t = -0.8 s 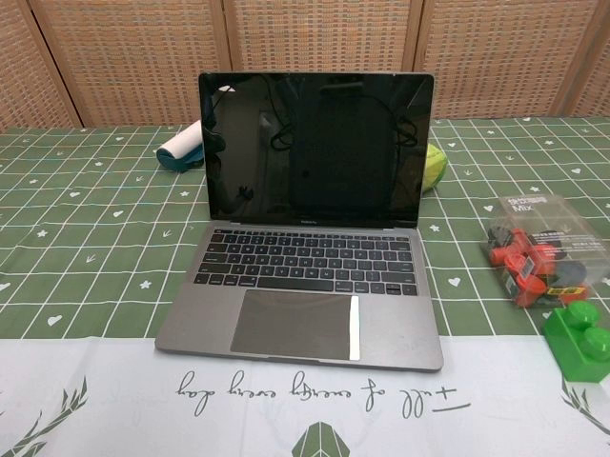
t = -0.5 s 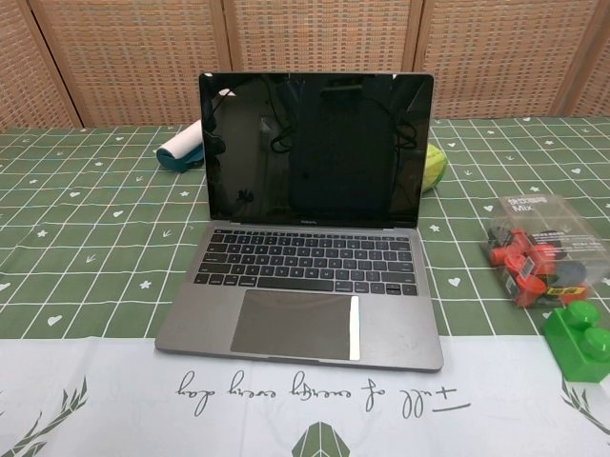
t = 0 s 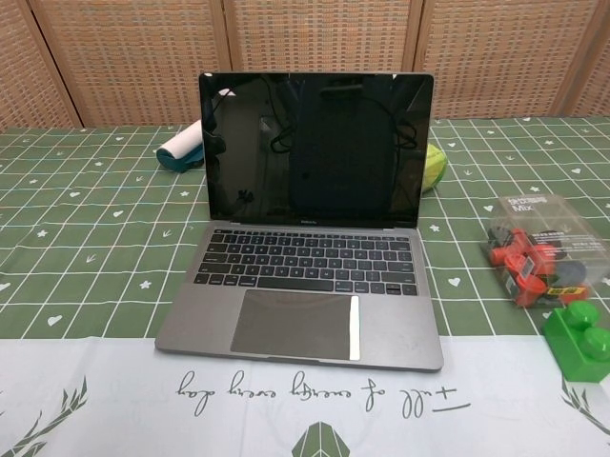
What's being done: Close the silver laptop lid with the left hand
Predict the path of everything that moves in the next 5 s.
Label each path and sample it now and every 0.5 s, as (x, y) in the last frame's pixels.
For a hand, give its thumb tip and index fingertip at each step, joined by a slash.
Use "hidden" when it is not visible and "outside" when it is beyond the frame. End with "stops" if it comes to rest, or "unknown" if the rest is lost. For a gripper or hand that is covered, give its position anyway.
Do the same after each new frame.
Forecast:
silver laptop: (308, 225) (308, 225) (308, 225) (308, 225) (308, 225) (308, 225) (309, 229) (307, 259) (303, 286) (302, 295) (302, 295)
five-fingered robot hand: outside outside (108, 17)/(176, 1) (225, 11)/(274, 7) (263, 38)/(297, 54) (287, 50)/(309, 82) (288, 49)/(305, 92) (261, 108)/(281, 156) (234, 207)/(252, 251) (227, 276)/(240, 315) (214, 263)/(266, 248)

